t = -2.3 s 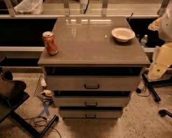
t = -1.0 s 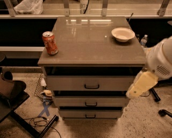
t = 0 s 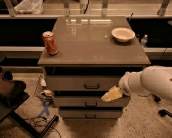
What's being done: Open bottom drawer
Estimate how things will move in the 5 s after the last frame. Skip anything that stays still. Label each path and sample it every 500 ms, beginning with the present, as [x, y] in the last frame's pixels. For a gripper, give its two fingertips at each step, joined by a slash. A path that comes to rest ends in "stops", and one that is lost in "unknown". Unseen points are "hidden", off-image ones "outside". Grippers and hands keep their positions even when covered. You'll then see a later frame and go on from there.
robot gripper with yellow fingers: [118, 78]/[102, 99] [117, 77]/[102, 98] [129, 79]/[115, 102] [143, 82]/[135, 110] [145, 83]/[142, 115] [143, 84]/[139, 116] [140, 91]/[136, 125] [136, 102]/[132, 134] [134, 109]/[130, 137] [133, 110]/[128, 137] [131, 111]/[127, 137]

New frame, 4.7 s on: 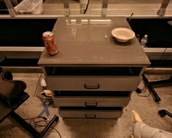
robot gripper with yellow fingers: [132, 111]/[128, 137] [130, 111]/[126, 137] [126, 112]/[122, 137] [121, 113]/[116, 137] [116, 113]/[111, 137] [112, 112]/[107, 137] [106, 109]/[102, 133] [105, 107]/[102, 130] [104, 108]/[102, 126] [103, 109]/[101, 121] [103, 111]/[102, 120]

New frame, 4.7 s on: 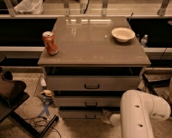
gray drawer with black handle: [91, 114] [91, 115] [91, 115] [91, 116] [91, 117] stops
robot gripper with yellow fingers: [103, 110]/[101, 119] [102, 112]/[102, 120] [103, 114]/[103, 121] [104, 115]/[104, 122] [105, 117]/[105, 123] [108, 118]/[108, 125] stops

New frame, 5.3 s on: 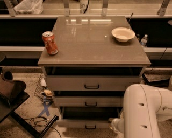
gray drawer with black handle: [91, 118] [91, 118] [91, 118] [91, 118] [91, 118] [91, 118] [91, 118] [91, 119] [91, 120] [91, 121] [91, 122]
robot gripper with yellow fingers: [109, 119]/[109, 126] [109, 119]/[109, 127] [109, 119]/[108, 131] [112, 112]/[109, 137] [111, 112]/[109, 137] [111, 114]/[109, 137] [110, 118]/[109, 137] [111, 120]/[109, 136] [111, 122]/[110, 132] [111, 124]/[110, 133] [112, 126]/[110, 134]

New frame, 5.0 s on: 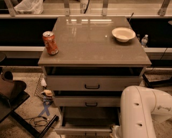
robot gripper with yellow fingers: [112, 126]/[110, 134] [113, 130]/[111, 136] [114, 133]/[113, 137] [115, 136]/[114, 137] [117, 137]/[116, 137] [120, 137]/[119, 137] [124, 133]/[123, 137] [124, 130]/[123, 134] [123, 128]/[123, 131] [119, 127]/[119, 130] [116, 127]/[115, 129]

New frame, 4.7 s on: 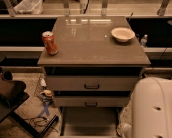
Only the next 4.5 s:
robot gripper with yellow fingers: [118, 126]/[117, 130] [115, 127]/[114, 129] [112, 127]/[112, 129] [108, 126]/[107, 128] [103, 125]/[103, 128] [101, 126]/[100, 128] [102, 130]/[102, 132] [104, 133]/[103, 135] [104, 131]/[103, 136] [104, 127]/[103, 137]

